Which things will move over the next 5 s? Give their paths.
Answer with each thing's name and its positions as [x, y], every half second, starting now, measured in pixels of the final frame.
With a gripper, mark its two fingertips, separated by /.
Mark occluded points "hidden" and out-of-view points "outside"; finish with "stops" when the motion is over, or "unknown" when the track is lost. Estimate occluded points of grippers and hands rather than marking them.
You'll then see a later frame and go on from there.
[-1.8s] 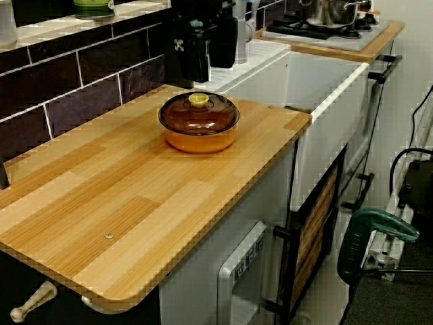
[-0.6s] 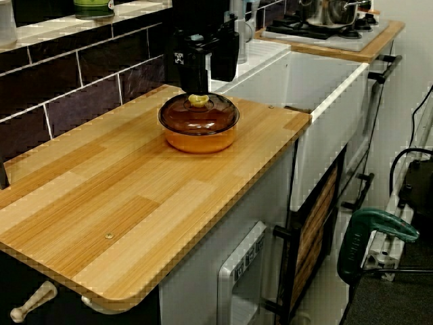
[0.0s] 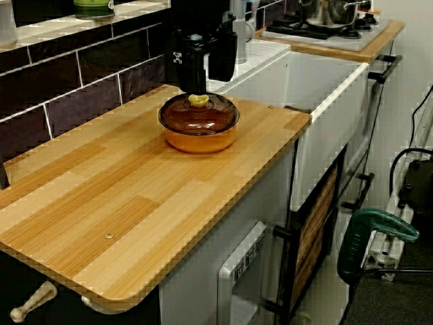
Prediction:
glass lid with gold knob: [199, 113] [199, 113] [199, 113] [199, 113] [197, 114] [196, 119] [196, 124] [195, 130] [193, 133] [192, 135] [190, 137]
black robot gripper: [198, 95]/[223, 81] [195, 99]/[221, 85] [193, 103]/[219, 90] [191, 107]/[216, 95] [196, 106]/[211, 99] [198, 108]/[213, 101] [200, 111]/[214, 104] [202, 113]/[216, 106] [197, 118]/[213, 106] [190, 123]/[210, 106] [183, 127]/[208, 106]

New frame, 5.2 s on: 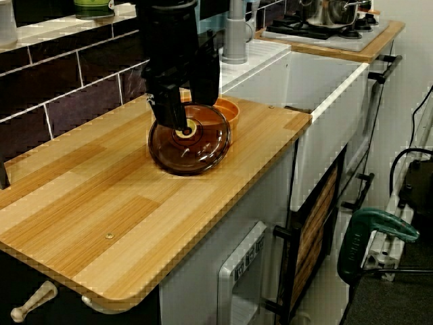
black robot gripper: [180, 129]/[206, 106] [172, 141]/[200, 112] [167, 146]/[196, 114] [165, 141]/[194, 106] [175, 144]/[203, 109] [187, 149]/[213, 114] [192, 150]/[217, 115] [186, 145]/[211, 109] [181, 148]/[206, 112] [178, 151]/[202, 116] [185, 148]/[204, 122]

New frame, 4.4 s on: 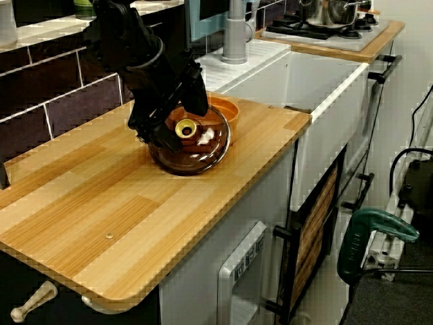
glass lid with gold knob: [189, 138] [190, 138] [191, 139] [195, 128] [202, 111] [207, 95] [210, 84] [210, 86] [210, 96] [210, 105] [210, 105]
black robot gripper: [177, 151]/[202, 115] [183, 149]/[203, 120] [190, 146]/[205, 126] [197, 133]/[211, 118] [205, 113]/[221, 101] [211, 94]/[228, 86] [211, 81]/[230, 74] [210, 82]/[230, 76] [209, 92]/[229, 87] [208, 101]/[229, 95] [202, 101]/[229, 94]

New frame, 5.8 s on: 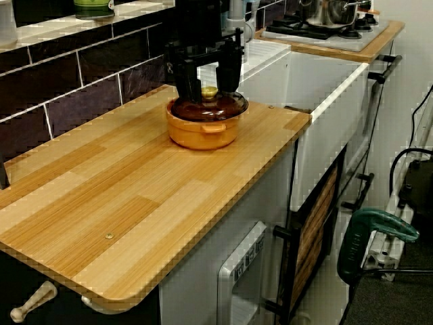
black robot gripper: [194, 102]/[229, 91] [195, 101]/[225, 91] [196, 99]/[221, 91] [197, 98]/[218, 91] [196, 99]/[220, 91] [195, 102]/[224, 90] [193, 102]/[225, 89] [191, 100]/[223, 89] [194, 101]/[219, 92] [196, 101]/[216, 94] [195, 102]/[214, 94]

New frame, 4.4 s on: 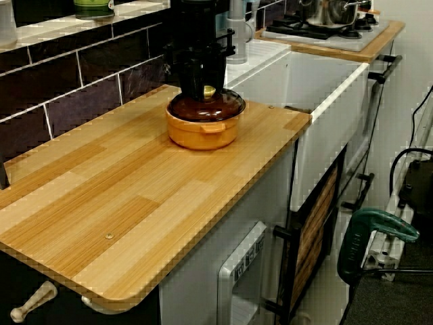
black robot gripper: [196, 101]/[216, 94] [195, 101]/[215, 94] [194, 102]/[214, 95] [193, 102]/[213, 95] [193, 103]/[213, 95] [193, 103]/[213, 96] [195, 104]/[214, 98] [195, 104]/[214, 97] [193, 102]/[213, 95] [188, 102]/[213, 93] [184, 101]/[214, 91]

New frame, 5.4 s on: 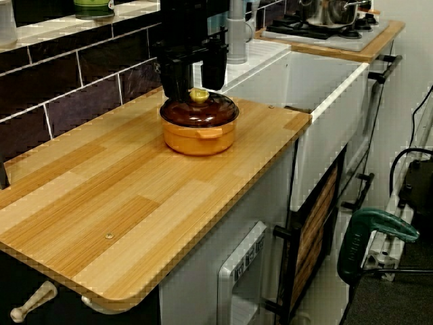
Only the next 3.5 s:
black robot gripper: [181, 101]/[214, 89] [169, 112]/[210, 101] [157, 122]/[205, 113] [148, 132]/[191, 124] [141, 141]/[171, 136] [134, 149]/[151, 148] [127, 153]/[150, 152] [122, 156]/[154, 153]

